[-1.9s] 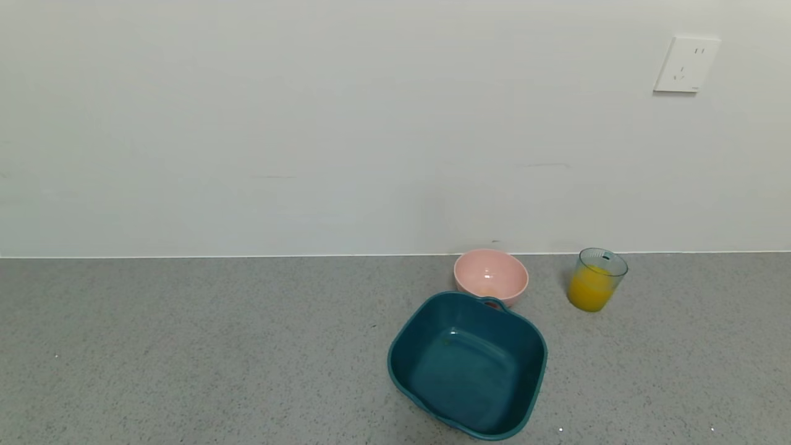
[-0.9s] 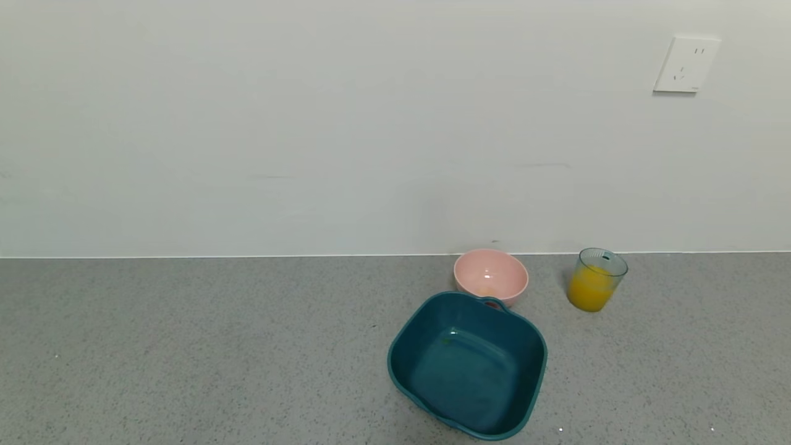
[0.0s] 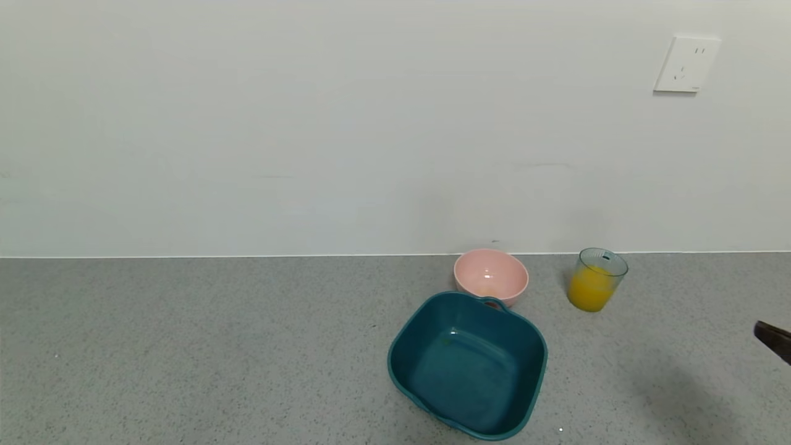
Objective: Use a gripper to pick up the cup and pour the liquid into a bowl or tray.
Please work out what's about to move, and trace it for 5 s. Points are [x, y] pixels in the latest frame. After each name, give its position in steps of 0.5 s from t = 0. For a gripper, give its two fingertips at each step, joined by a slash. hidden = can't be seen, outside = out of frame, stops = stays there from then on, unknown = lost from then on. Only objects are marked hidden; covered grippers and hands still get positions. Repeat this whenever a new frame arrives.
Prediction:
robot's right gripper: [758, 327]/outside [667, 309]/[737, 307] [620, 306]/[680, 305] [593, 299]/[645, 299] [580, 294]/[629, 295] [576, 290]/[624, 291] [574, 282]/[621, 284] [571, 280]/[617, 282] stops

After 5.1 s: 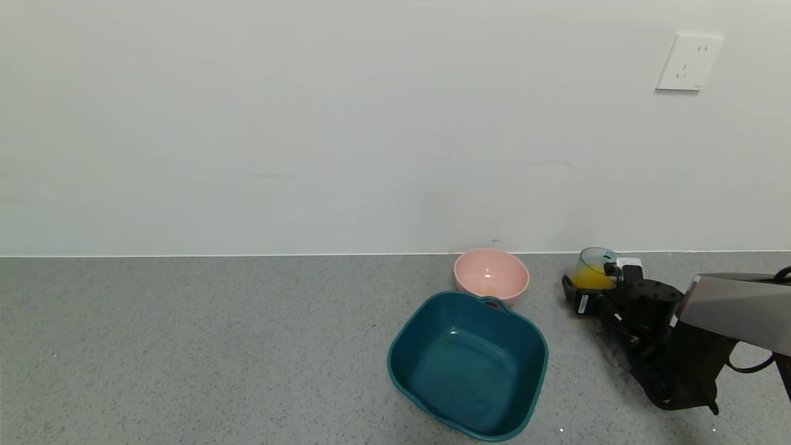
translucent blue cup: [597, 279] [597, 279] [597, 279] [597, 278] [597, 278] [599, 276] [603, 268] [607, 259] [606, 251] [585, 248] [571, 250]
robot's right gripper: [568, 279]/[612, 281] [567, 277]/[611, 280] [570, 277]/[608, 279] [571, 278]/[606, 280] [571, 278]/[606, 280] [573, 274]/[609, 277] [576, 268]/[612, 270] [580, 262]/[618, 263] [573, 256]/[614, 254] [553, 259]/[597, 252] [537, 262]/[581, 251]

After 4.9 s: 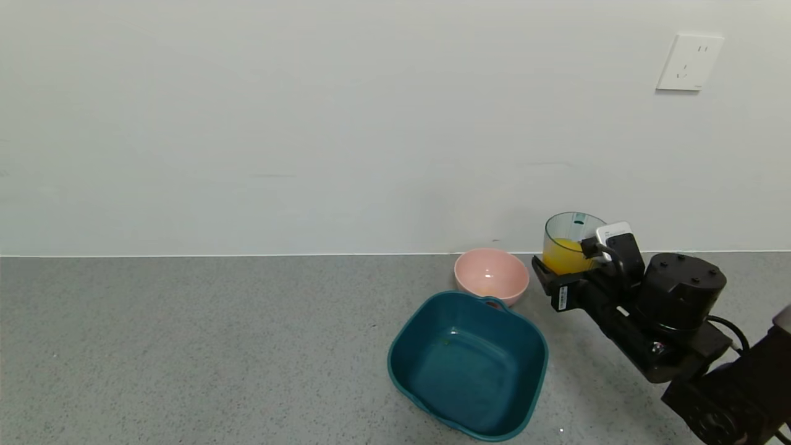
translucent blue cup: [572, 248] [566, 254] [559, 263] [549, 271] [541, 277] [534, 280] [526, 283] [523, 284] [519, 284] stops
robot's right gripper: [540, 260]/[584, 250] [534, 269]/[578, 254] [527, 280]/[570, 262] [525, 291]/[565, 267] [523, 298]/[561, 270] [525, 306]/[557, 272] [523, 308]/[550, 270] [526, 311]/[548, 270] [525, 310]/[543, 267] stops

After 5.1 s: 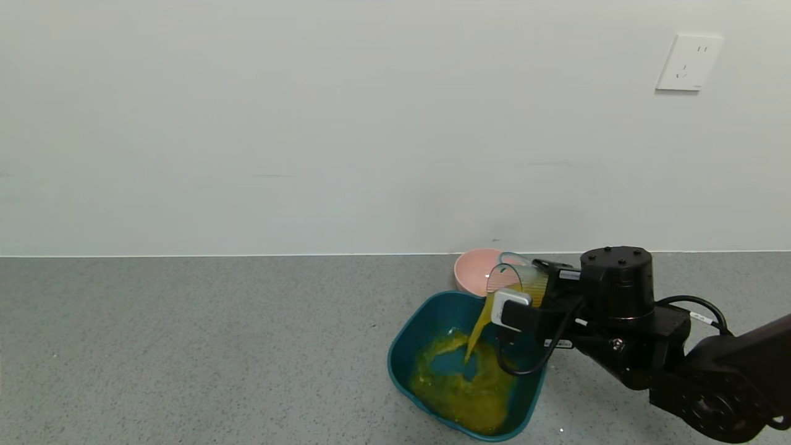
robot's right gripper: [529, 308]/[539, 264] [530, 306]/[536, 262] [528, 309]/[532, 264] [529, 308]/[528, 265] [533, 304]/[527, 261] [533, 302]/[524, 260] stops

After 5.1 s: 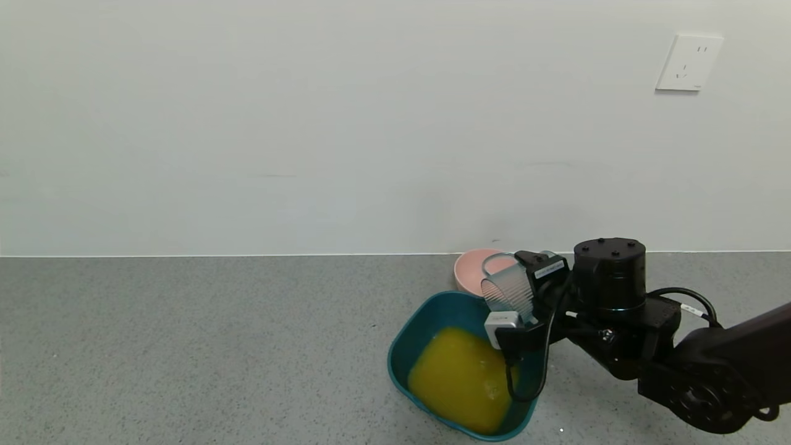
translucent blue cup: [512, 289] [528, 286] [546, 275] [562, 266] [579, 264] [591, 257] [611, 254] [619, 253] [619, 262] [613, 265] [610, 264]
robot's right gripper: [534, 296]/[521, 256] [546, 299]/[545, 254] [549, 299]/[571, 254] [550, 295]/[592, 263] [546, 282]/[596, 267] [551, 271]/[603, 264] [574, 266]/[624, 265] [590, 259]/[636, 263] [594, 267]/[636, 273] [591, 271]/[631, 277] [590, 264]/[629, 270]

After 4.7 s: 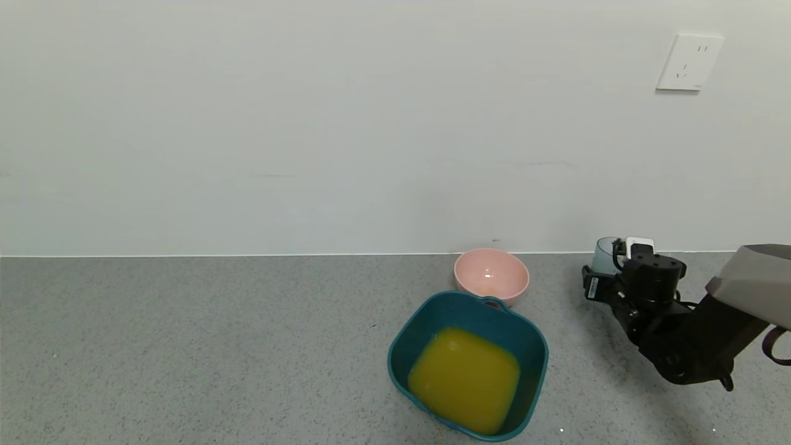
robot's right gripper: [590, 269]/[630, 275] [589, 265]/[628, 271] [586, 268]/[624, 274] [583, 271]/[621, 277] [581, 273]/[619, 279] [581, 274]/[618, 280] [578, 275]/[621, 282] [579, 278]/[624, 284] [578, 285]/[626, 289] [595, 293]/[648, 295] [652, 301]/[721, 301]

